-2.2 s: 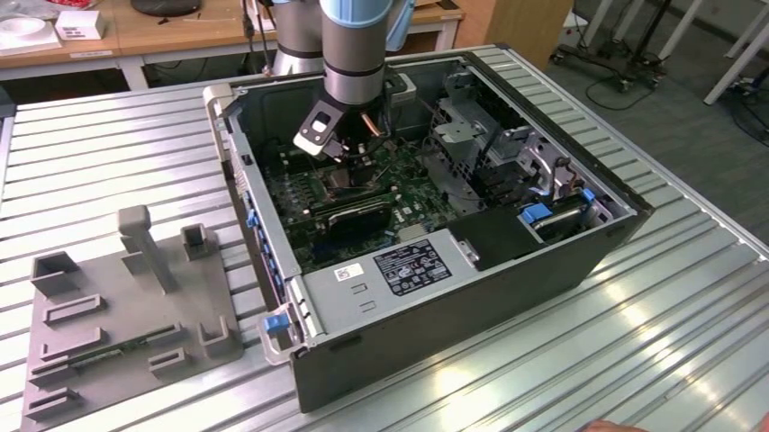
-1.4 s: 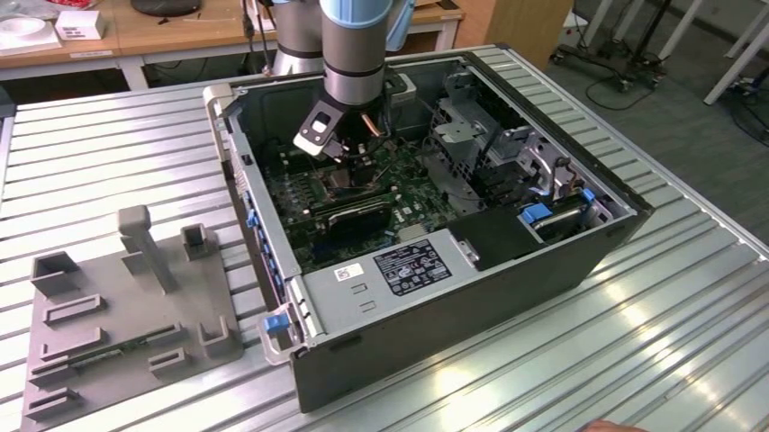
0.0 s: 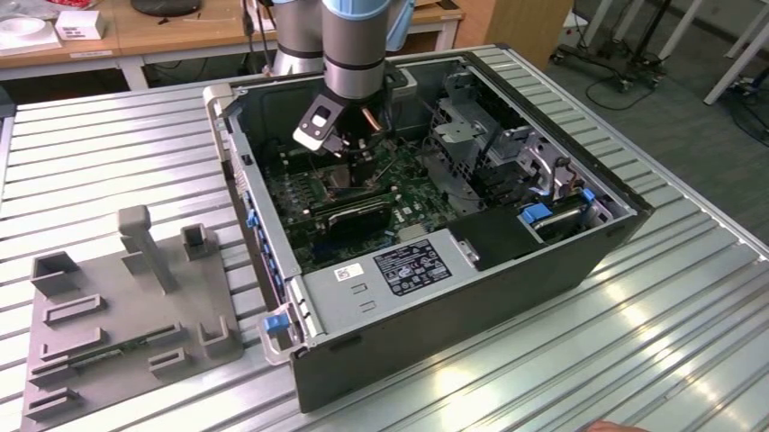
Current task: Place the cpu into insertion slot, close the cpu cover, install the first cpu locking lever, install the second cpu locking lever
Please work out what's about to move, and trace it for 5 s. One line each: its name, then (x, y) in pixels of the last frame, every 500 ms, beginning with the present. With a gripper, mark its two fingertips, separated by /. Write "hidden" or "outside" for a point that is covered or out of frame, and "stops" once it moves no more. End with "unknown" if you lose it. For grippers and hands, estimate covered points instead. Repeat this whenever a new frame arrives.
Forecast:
gripper: (358, 188)/(346, 166) (358, 185)/(346, 163) (358, 182)/(346, 161) (358, 181)/(347, 159) (358, 180)/(347, 159) (357, 181)/(345, 159) (356, 181)/(344, 159) (355, 181)/(344, 160) (353, 177)/(347, 165) (350, 172)/(349, 171) (350, 172)/(349, 171)

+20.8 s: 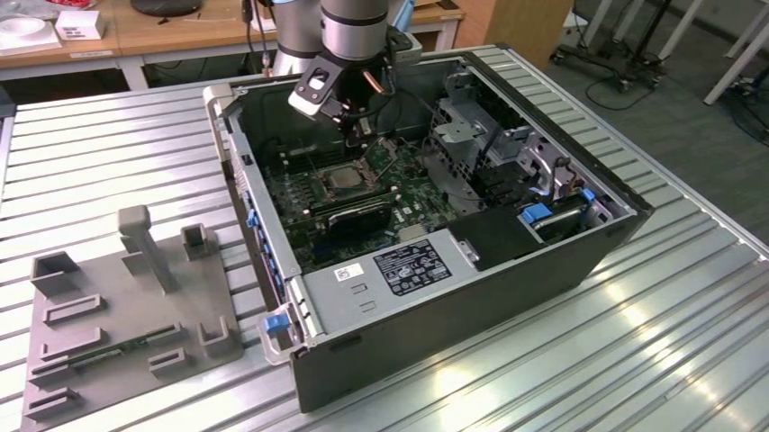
gripper: (352, 156)/(352, 156) (352, 155)/(352, 154) (352, 153)/(352, 152) (352, 152)/(352, 152) (353, 152)/(353, 152) (354, 152)/(353, 152) (355, 151)/(355, 151) (355, 151)/(355, 151) (356, 151)/(356, 151) (361, 150)/(360, 150) (367, 149)/(367, 148)

